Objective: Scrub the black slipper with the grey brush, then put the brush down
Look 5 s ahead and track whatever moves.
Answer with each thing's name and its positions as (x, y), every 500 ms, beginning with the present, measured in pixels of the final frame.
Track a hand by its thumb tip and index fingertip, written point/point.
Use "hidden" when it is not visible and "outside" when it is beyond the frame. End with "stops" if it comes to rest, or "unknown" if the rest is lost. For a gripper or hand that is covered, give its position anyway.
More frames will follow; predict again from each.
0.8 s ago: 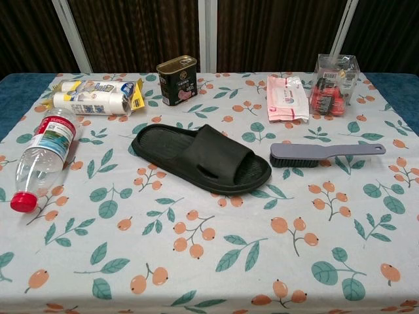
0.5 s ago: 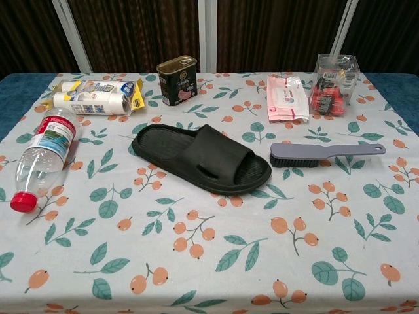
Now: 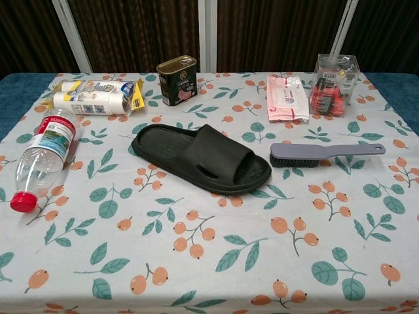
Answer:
grey brush: (319, 154) (319, 154) (319, 154) (319, 152) (322, 135) (335, 91) (329, 65) (305, 80) (283, 107) (249, 122) (255, 150)
left robot hand: outside outside outside outside outside outside (111, 123)/(158, 68) (142, 153)/(189, 109) (156, 169)/(194, 130) (156, 169)/(191, 131) (150, 168)/(189, 130)
right robot hand: outside (349, 165)/(332, 143) (347, 169)/(333, 148) (340, 170)/(334, 151) (335, 158)/(336, 138) (346, 114)/(351, 97) (345, 83)/(352, 68) (324, 96)/(329, 80) (304, 118)/(308, 105) (270, 128)/(272, 116) (280, 154)/(280, 143)

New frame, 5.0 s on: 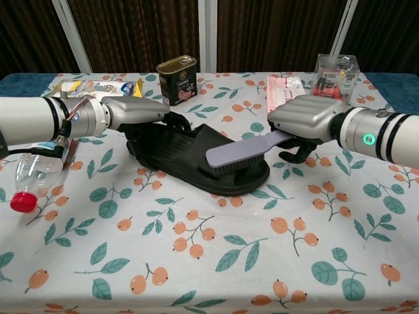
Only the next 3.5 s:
grey brush: (255, 150) (254, 151) (251, 140) (251, 138) (290, 128) (312, 133) (311, 146) (310, 148)
left robot hand: (150, 168)/(189, 130) (149, 168)/(188, 131) (148, 168)/(187, 131) (147, 168)/(187, 131) (142, 160)/(187, 118) (115, 129)/(156, 73) outside outside
right robot hand: (280, 154)/(280, 143) (278, 154)/(278, 143) (273, 144)/(275, 134) (274, 145)/(274, 133) (311, 140)/(312, 127) (337, 149)/(334, 130) (362, 157)/(329, 108) outside

